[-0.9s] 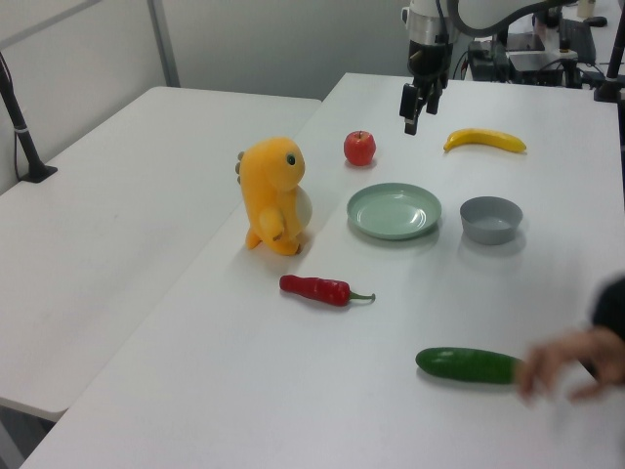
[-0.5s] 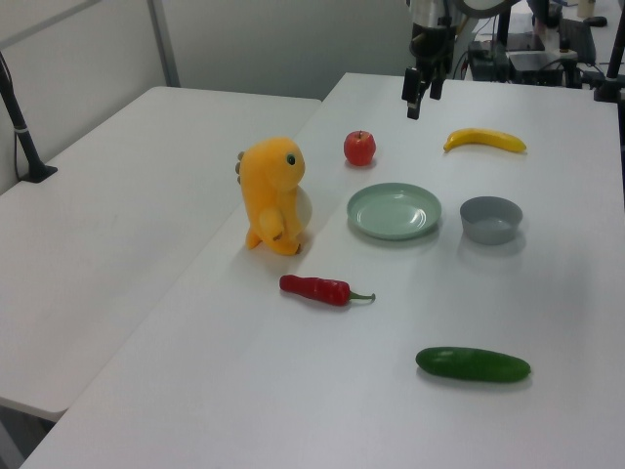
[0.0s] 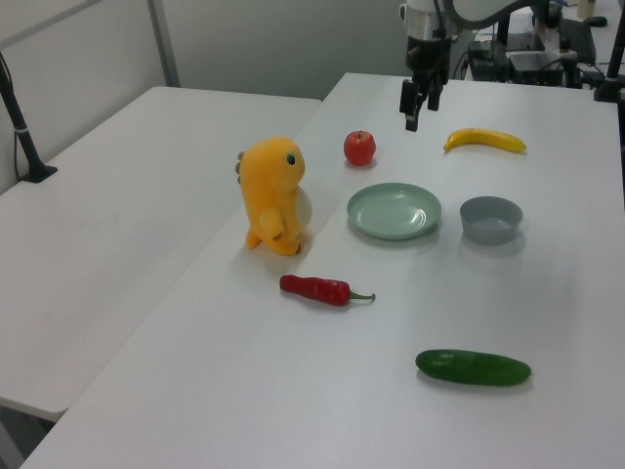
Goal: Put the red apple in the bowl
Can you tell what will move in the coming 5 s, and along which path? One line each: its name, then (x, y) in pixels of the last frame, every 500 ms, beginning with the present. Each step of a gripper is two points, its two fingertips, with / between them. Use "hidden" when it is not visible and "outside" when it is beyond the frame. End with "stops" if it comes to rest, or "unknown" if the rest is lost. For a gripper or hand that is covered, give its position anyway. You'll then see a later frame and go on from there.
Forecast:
red apple: (359, 149) (359, 149) (359, 149) (359, 149) (359, 149) (359, 149) (359, 149) (359, 149) (361, 147) (360, 146) (368, 133)
gripper: (432, 111)/(413, 130) (431, 139)/(409, 160) (420, 153)/(398, 173) (411, 163)/(390, 182) (402, 155)/(380, 173) (398, 130)/(374, 147) (385, 110)/(361, 126) (377, 125)/(353, 140) (376, 134)/(355, 151) (373, 140)/(357, 154) (378, 127)/(362, 141)

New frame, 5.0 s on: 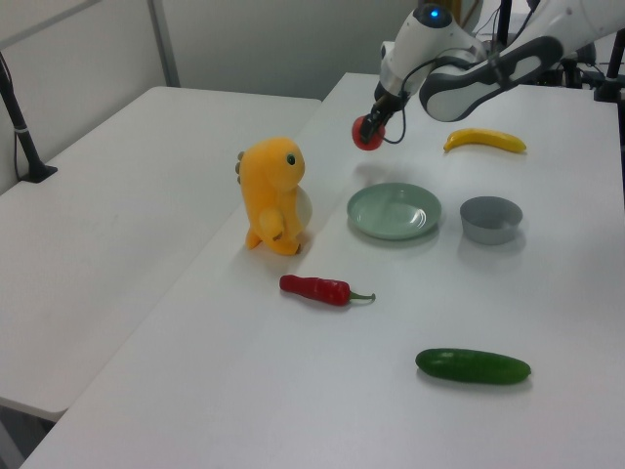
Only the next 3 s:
red apple: (368, 133) (411, 147) (453, 156) (477, 181) (486, 202) (484, 212) (483, 212)
gripper: (379, 127)/(363, 141) (422, 138)/(408, 155) (464, 145)/(452, 166) (496, 174)/(486, 196) (499, 174)/(488, 202) (487, 158)/(474, 187) (457, 113)/(436, 133)

